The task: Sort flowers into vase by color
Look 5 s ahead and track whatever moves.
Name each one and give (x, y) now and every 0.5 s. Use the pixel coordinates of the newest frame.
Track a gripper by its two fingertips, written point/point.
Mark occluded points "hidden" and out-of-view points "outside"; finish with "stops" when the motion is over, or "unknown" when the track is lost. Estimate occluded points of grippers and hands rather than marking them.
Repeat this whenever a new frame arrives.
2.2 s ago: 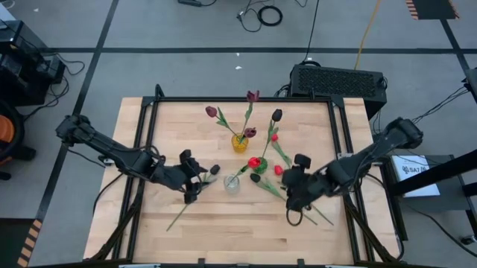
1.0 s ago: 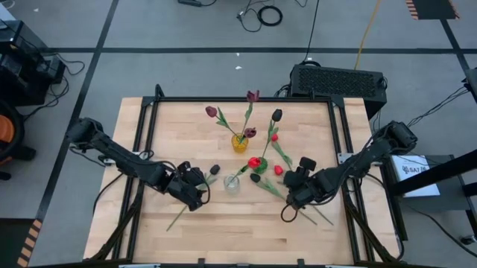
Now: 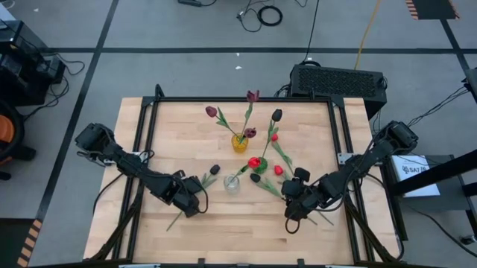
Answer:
black tulip: (193, 197) (193, 197) (192, 196) (188, 190) (184, 173) (183, 150) (192, 142) (208, 142) (233, 142) (250, 144) (256, 147)
robot's left gripper: (193, 189)/(196, 198) (193, 188)/(197, 197) (195, 191)/(196, 195) (195, 190)/(195, 191) (185, 172)/(185, 172) (185, 152)/(185, 152) (198, 150)/(198, 151) (218, 147)/(218, 147) (247, 148)/(247, 148) (258, 145)/(258, 145) (263, 153)/(263, 153)
robot's right gripper: (283, 198)/(285, 189) (282, 198)/(285, 189) (282, 198)/(284, 189) (282, 198)/(284, 189) (282, 198)/(284, 189) (275, 195)/(277, 185) (273, 174)/(276, 163) (275, 161)/(278, 149) (275, 161)/(278, 149) (274, 162)/(277, 150) (271, 157)/(274, 145)

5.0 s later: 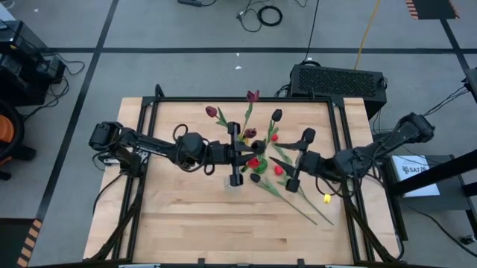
black tulip: (256, 147) (263, 147) (267, 147) (266, 147) (266, 146) (272, 144) (268, 139) (259, 139) (255, 144) (251, 145) (250, 144)
robot's left gripper: (263, 153)/(263, 153) (264, 154)/(264, 154) (266, 150)/(266, 150) (265, 151)/(266, 151) (265, 149)/(266, 151) (265, 147)/(266, 155) (244, 149)/(249, 161) (226, 148)/(230, 160) stops
robot's right gripper: (271, 157)/(274, 145) (264, 155)/(268, 143) (264, 156)/(268, 144) (262, 153)/(264, 146) (263, 150)/(263, 149) (269, 149)/(269, 149) (268, 145)/(268, 145) (262, 142)/(262, 142) (259, 150)/(259, 150) (255, 149)/(255, 149) (252, 150)/(252, 149)

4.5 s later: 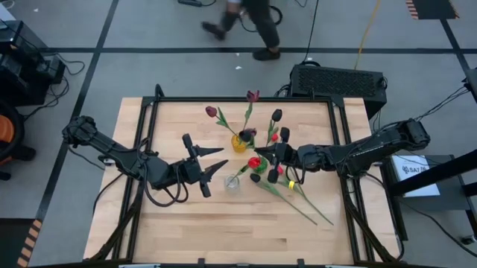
black tulip: (283, 199) (283, 199) (283, 199) (283, 199) (283, 199) (283, 199) (283, 199) (283, 199) (284, 197) (286, 191) (289, 184)
robot's right gripper: (255, 149)/(255, 149) (252, 150)/(252, 149) (254, 147)/(254, 147) (253, 152)/(254, 148) (256, 151)/(258, 145) (268, 154)/(270, 148) (283, 180)/(284, 174) (283, 196)/(285, 190) (280, 199)/(282, 193) (282, 197)/(282, 197) (284, 200)/(284, 200)

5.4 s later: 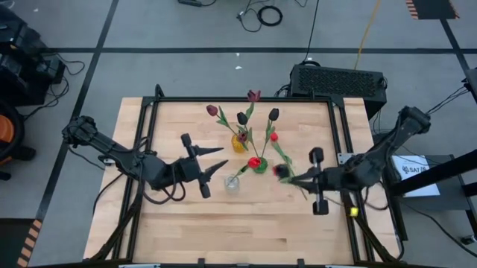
black tulip: (291, 179) (300, 175) (290, 176) (290, 176) (291, 177) (291, 177) (290, 180) (290, 181) (289, 178) (292, 172) (287, 154)
robot's left gripper: (224, 149)/(228, 160) (242, 166)/(244, 179) (263, 175)/(264, 193) (269, 171)/(270, 187) (270, 179)/(270, 188) (270, 183)/(270, 184) (263, 183)/(263, 183) (261, 182)/(261, 182) (261, 182)/(261, 182) (252, 178)/(253, 189) (230, 183)/(229, 195)
robot's right gripper: (288, 181)/(288, 181) (291, 177)/(291, 177) (280, 178)/(280, 178) (279, 177)/(279, 177) (279, 180)/(279, 179) (278, 180)/(278, 180) (279, 183)/(279, 173) (270, 186)/(269, 175) (268, 179)/(268, 178) (277, 176)/(277, 176) (277, 159)/(277, 159)

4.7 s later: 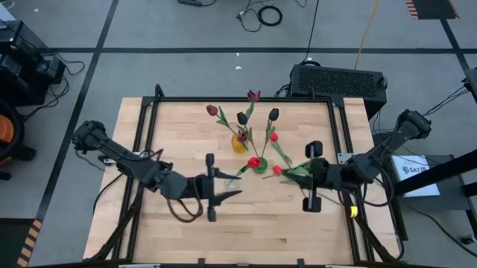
black tulip: (295, 169) (282, 144) (281, 142) (278, 141) (276, 142) (274, 142) (274, 148) (280, 156) stops
robot's left gripper: (242, 178)/(243, 190) (226, 181)/(225, 193) (223, 163)/(223, 174) stops
robot's right gripper: (283, 172)/(283, 172) (275, 148)/(275, 148) (276, 142)/(276, 142) (271, 144)/(271, 144) (270, 144)/(270, 143) (267, 145)/(268, 145) (265, 152)/(266, 148) (266, 158)/(269, 148) (278, 164)/(280, 153) (285, 169)/(287, 158) (288, 160)/(294, 151)

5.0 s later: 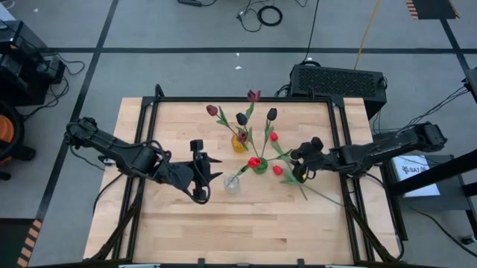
red tulip: (288, 165) (288, 165) (289, 163) (292, 151) (294, 140) (298, 127) (304, 120) (299, 141) (284, 167) (262, 184) (253, 186)
robot's left gripper: (222, 161)/(222, 172) (222, 159)/(222, 170) (221, 159)/(222, 170) (221, 159)/(222, 170) (221, 159)/(222, 170) (221, 159)/(222, 170) (225, 159)/(226, 169) (234, 147)/(236, 157) (254, 163)/(255, 175) (259, 180)/(258, 193) (262, 182)/(261, 195)
robot's right gripper: (288, 160)/(294, 151) (289, 165)/(294, 158) (285, 164)/(289, 159) (287, 159)/(290, 156) (289, 150)/(289, 150) (299, 128)/(299, 128) (305, 123)/(305, 123) (311, 138)/(311, 138) (285, 171)/(285, 171) (264, 187)/(264, 187) (255, 185)/(255, 185)

